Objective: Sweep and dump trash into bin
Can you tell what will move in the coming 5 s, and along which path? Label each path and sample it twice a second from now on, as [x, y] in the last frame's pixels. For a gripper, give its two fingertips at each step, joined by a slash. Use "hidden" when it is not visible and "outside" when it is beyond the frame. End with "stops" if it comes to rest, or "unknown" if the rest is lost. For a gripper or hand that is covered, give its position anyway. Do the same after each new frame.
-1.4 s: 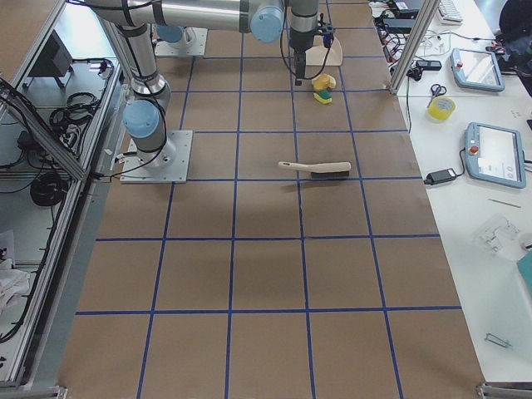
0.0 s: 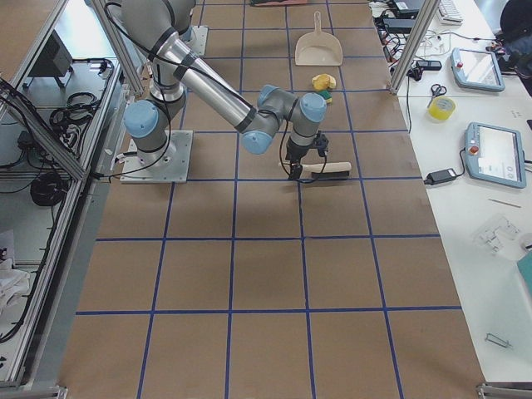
beige hand brush with black bristles: [319, 170] [319, 170] [320, 168] [320, 167] [322, 161] [327, 147] [319, 124] [315, 110] [312, 103] [314, 99] [316, 96]
robot's left gripper: outside [329, 4]/[311, 4] [329, 14]/[312, 14] [327, 22]/[311, 21] [325, 25]/[311, 24] [322, 26]/[314, 26] stops
robot's right gripper: [288, 161]/[290, 180] [289, 158]/[292, 177] [288, 160]/[291, 177] [289, 167]/[290, 173] [293, 164]/[294, 169] [297, 144]/[297, 149] [291, 117]/[291, 121] [284, 101]/[283, 104] [285, 94]/[285, 97] [289, 90]/[288, 93] [290, 90]/[289, 92]

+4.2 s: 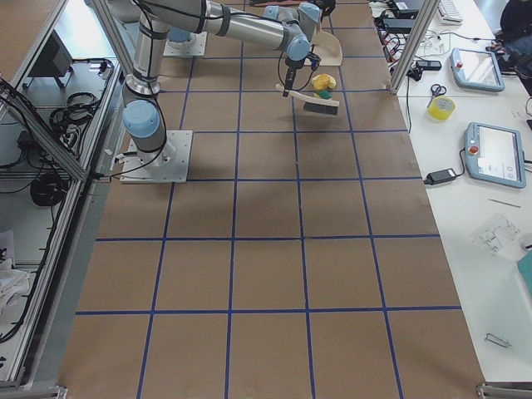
beige hand brush with black bristles: [312, 101] [315, 98] [316, 96] [316, 94] [316, 87] [315, 81] [313, 71] [314, 61] [317, 54] [319, 53] [322, 62]
yellow and green sponge: [322, 97] [322, 97] hidden hidden hidden [321, 75] [320, 66] hidden hidden hidden [322, 54]
yellow potato-like lump: [320, 83] [320, 83] [320, 83] [319, 82] [316, 77] [314, 70] [309, 61] [305, 57] stops
golden bread piece: [327, 81] [327, 81] [327, 81] [327, 81] [325, 76] [323, 71] [320, 61] hidden hidden hidden [320, 49]
robot's right gripper: [287, 92]/[286, 95] [289, 90]/[289, 93] [290, 90]/[290, 92] [291, 88]/[290, 90] [291, 81]/[291, 84] [289, 77]/[289, 79] [290, 68]/[290, 71] [290, 55]/[289, 59] [293, 44]/[292, 48] [295, 44]/[294, 48] [295, 56]/[295, 59]

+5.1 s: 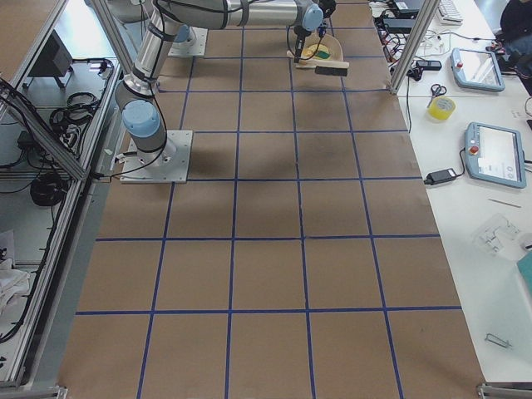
beige hand brush with black bristles: [322, 65] [329, 96] [325, 124] [320, 150] [320, 157] [321, 162] [321, 165] [320, 166] stops
beige dustpan: [318, 48] [322, 44] [317, 26] [311, 7] hidden hidden hidden hidden hidden hidden hidden
yellow and green sponge: [322, 54] hidden hidden [313, 11] hidden hidden hidden hidden hidden hidden hidden
yellow potato-like lump: [305, 55] hidden hidden [296, 11] hidden hidden hidden hidden hidden hidden hidden
golden bread piece: [320, 49] hidden hidden [309, 6] hidden hidden hidden hidden hidden hidden hidden
robot's left gripper: [320, 27]/[314, 26] [320, 22]/[314, 22] [315, 7]/[309, 7] outside outside outside outside outside outside outside outside
robot's right gripper: [297, 61]/[297, 64] [302, 87]/[301, 91] [294, 116]/[294, 121] [290, 145]/[290, 150] [289, 155]/[289, 160] [291, 159]/[291, 164] [290, 163]/[291, 169] stops

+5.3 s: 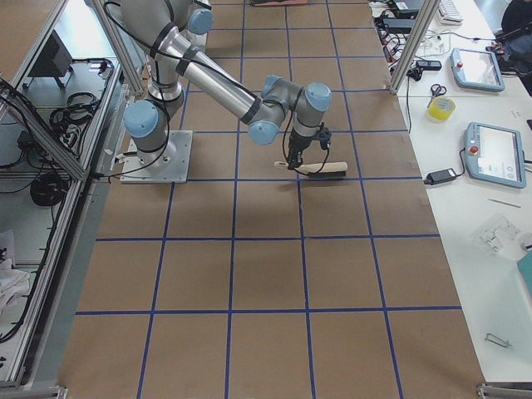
beige dustpan: hidden hidden hidden hidden hidden hidden hidden hidden [317, 11] [323, 30] [324, 41]
robot's left gripper: outside outside outside outside outside outside outside outside outside [329, 15]/[323, 14] [326, 22]/[320, 21]
robot's right gripper: [289, 162]/[290, 170] [289, 159]/[290, 171] [290, 159]/[291, 171] [296, 134]/[299, 152] [296, 77]/[297, 96] [289, 40]/[291, 56] [282, 43]/[284, 59] [278, 45]/[280, 60] [285, 42]/[287, 58] stops

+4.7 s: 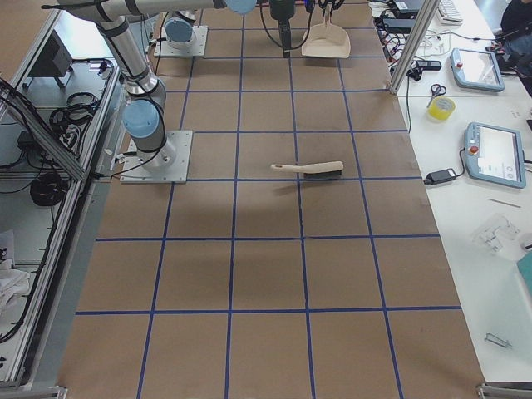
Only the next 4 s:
beige dustpan: [326, 39] [323, 42] [321, 44] [319, 47] stops
robot's left gripper: [329, 19]/[323, 19] [324, 24]/[318, 23] [325, 25]/[317, 24] [330, 18]/[314, 16] outside outside outside outside outside

